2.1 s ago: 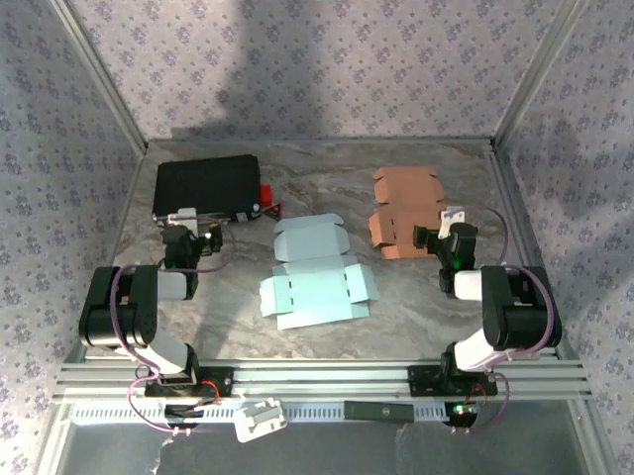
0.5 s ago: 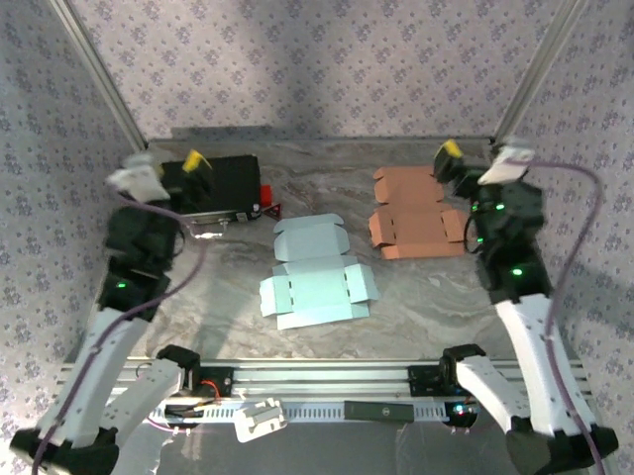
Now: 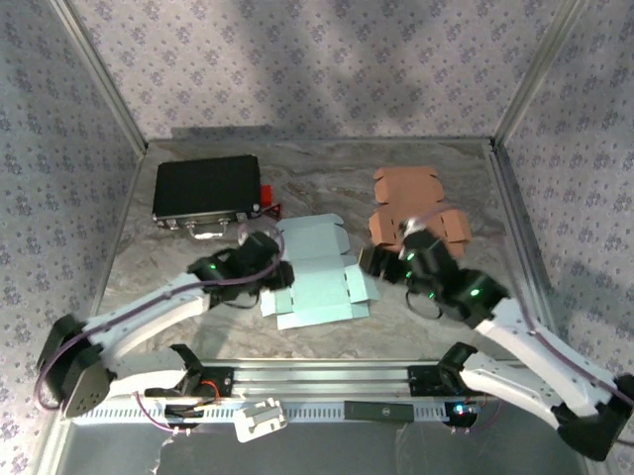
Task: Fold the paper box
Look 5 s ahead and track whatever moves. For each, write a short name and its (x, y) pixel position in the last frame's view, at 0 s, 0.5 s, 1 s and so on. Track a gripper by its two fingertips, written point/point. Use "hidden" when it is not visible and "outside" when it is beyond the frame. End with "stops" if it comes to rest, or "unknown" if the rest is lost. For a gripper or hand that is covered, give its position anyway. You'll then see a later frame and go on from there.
light blue paper box: (317, 273) (317, 273) (317, 273) (316, 269) (320, 259) (324, 253) (330, 257) (336, 260) (327, 255) stops
robot's left gripper: (272, 276)/(288, 272) (254, 266)/(266, 260) (265, 268)/(275, 264) (273, 272)/(282, 269) (282, 274)/(290, 271) (274, 258)/(292, 253) (252, 237)/(270, 230) (259, 241)/(273, 232) (290, 238)/(298, 228) (291, 240)/(300, 230) (295, 237)/(298, 233)
robot's right gripper: (364, 254)/(386, 259) (335, 310)/(352, 321) (321, 308)/(333, 323) (325, 304)/(334, 318) (338, 285)/(343, 294) (346, 263)/(346, 263) (379, 208)/(379, 209) (332, 228)/(333, 228) (321, 219)/(322, 220) stops

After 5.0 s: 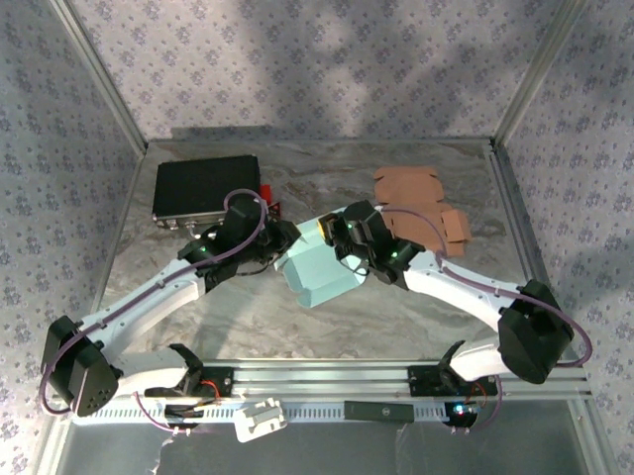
light blue paper box: (325, 257) (324, 265) (323, 261) (325, 257) (328, 256) (330, 255) (331, 270) (329, 278) (327, 274) (328, 269) (326, 262)
robot's left gripper: (295, 237)/(298, 233) (239, 247)/(244, 239) (265, 256)/(266, 253) (282, 243)/(283, 241) (292, 244)/(292, 241) (295, 255)/(297, 248) (245, 259)/(250, 252) (254, 268)/(260, 264) (268, 271)/(274, 268) (278, 265)/(285, 264) (283, 265)/(290, 264)
robot's right gripper: (320, 222)/(320, 223) (325, 227)/(325, 228) (338, 222)/(338, 222) (345, 218)/(345, 218) (346, 215)/(346, 215) (346, 212)/(345, 212) (334, 227)/(335, 227) (318, 236)/(318, 237) (315, 232)/(315, 232) stops

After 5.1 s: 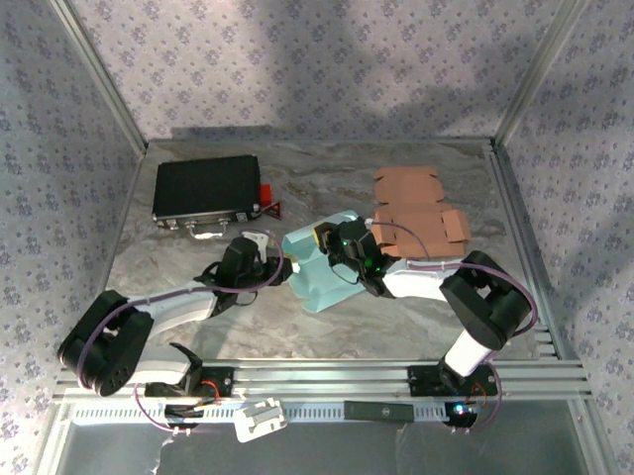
light blue paper box: (326, 260) (326, 262) (326, 265) (327, 265) (326, 262) (323, 264) (318, 269) (314, 271) (312, 270) (306, 252) (300, 246)
robot's left gripper: (284, 265)/(291, 264) (277, 264)/(285, 265) (271, 263)/(282, 266) (284, 267)/(293, 270) (286, 262)/(295, 265) (281, 261)/(291, 263) (278, 258)/(285, 259) (277, 252)/(283, 253) (279, 247)/(280, 247) (272, 242)/(273, 242) (261, 232)/(262, 232)
robot's right gripper: (315, 229)/(315, 229) (315, 232)/(315, 232) (316, 232)/(316, 233) (316, 232)/(316, 232) (314, 233)/(314, 233) (311, 237)/(311, 237) (307, 240)/(307, 240) (306, 240)/(306, 240) (306, 240)/(306, 240) (316, 237)/(318, 254) (339, 187)/(351, 205)

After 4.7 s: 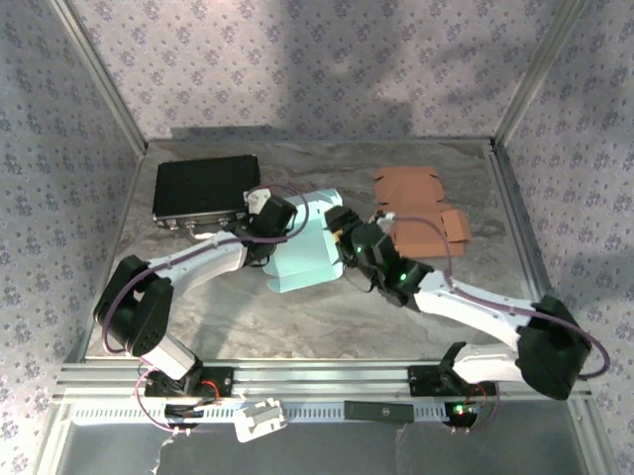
light blue paper box: (302, 240) (299, 250) (298, 256) (300, 255) (303, 253) (304, 249) (304, 243) (304, 237) (305, 225) (305, 217) (305, 217)
robot's left gripper: (265, 225)/(266, 225) (260, 237)/(261, 237) (261, 238)/(262, 238) (264, 237)/(265, 237) (265, 237)/(266, 237) (266, 235)/(267, 235) (266, 235)/(267, 235) (272, 216)/(273, 216) (285, 194)/(286, 194) stops
robot's right gripper: (329, 213)/(336, 233) (329, 186)/(342, 203) (316, 197)/(329, 212) (303, 197)/(315, 211) (326, 220)/(340, 233) (326, 232)/(342, 242) (316, 220)/(328, 227) (361, 185)/(372, 188) (357, 190)/(363, 189) (347, 194)/(353, 193) (332, 198)/(342, 194)

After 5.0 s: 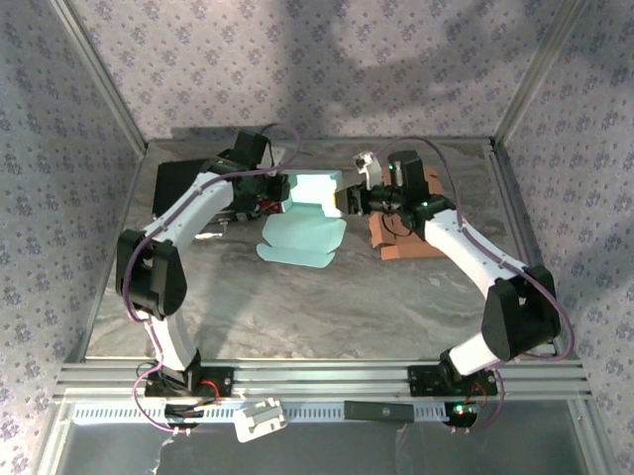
light blue paper box: (305, 217) (307, 217) (311, 218) (315, 217) (312, 220) (315, 220) (313, 225) (311, 231) (311, 236) stops
robot's left gripper: (286, 193)/(287, 194) (281, 195)/(282, 195) (283, 196)/(284, 197) (284, 195)/(285, 195) (283, 196)/(284, 196) (284, 198)/(285, 198) (286, 204)/(289, 204) (288, 211)/(289, 211) (281, 212)/(289, 212) (275, 202)/(293, 202) (273, 206)/(287, 207)
robot's right gripper: (332, 198)/(342, 194) (333, 193)/(341, 190) (338, 188)/(344, 186) (342, 180)/(344, 179) (339, 186)/(345, 185) (344, 190)/(345, 190) (344, 196)/(346, 196) (342, 205)/(344, 205) (342, 207)/(343, 207) (342, 210)/(343, 210) (340, 212)/(342, 212)

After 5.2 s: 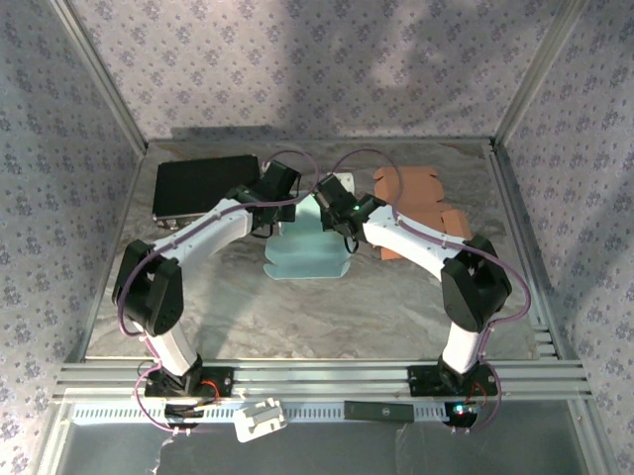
light blue paper box: (309, 237) (320, 238) (331, 239) (340, 241) (340, 243) (337, 246) (325, 251) (311, 259) stops
robot's left gripper: (275, 206)/(285, 207) (276, 202)/(284, 202) (253, 193)/(280, 188) (270, 226)/(295, 222) (285, 233)/(313, 230) (311, 227)/(324, 228) (312, 216)/(312, 216) (307, 231)/(307, 231) (305, 224)/(307, 233) (298, 202)/(308, 218) (261, 232)/(281, 240)
robot's right gripper: (339, 213)/(341, 213) (338, 213)/(339, 213) (356, 252)/(357, 253) (346, 263)/(352, 282) (371, 213)/(384, 231) (382, 218)/(396, 226) (385, 219)/(397, 224) (381, 220)/(392, 223) (362, 227)/(374, 227) (359, 229)/(371, 227) (362, 217)/(381, 212)

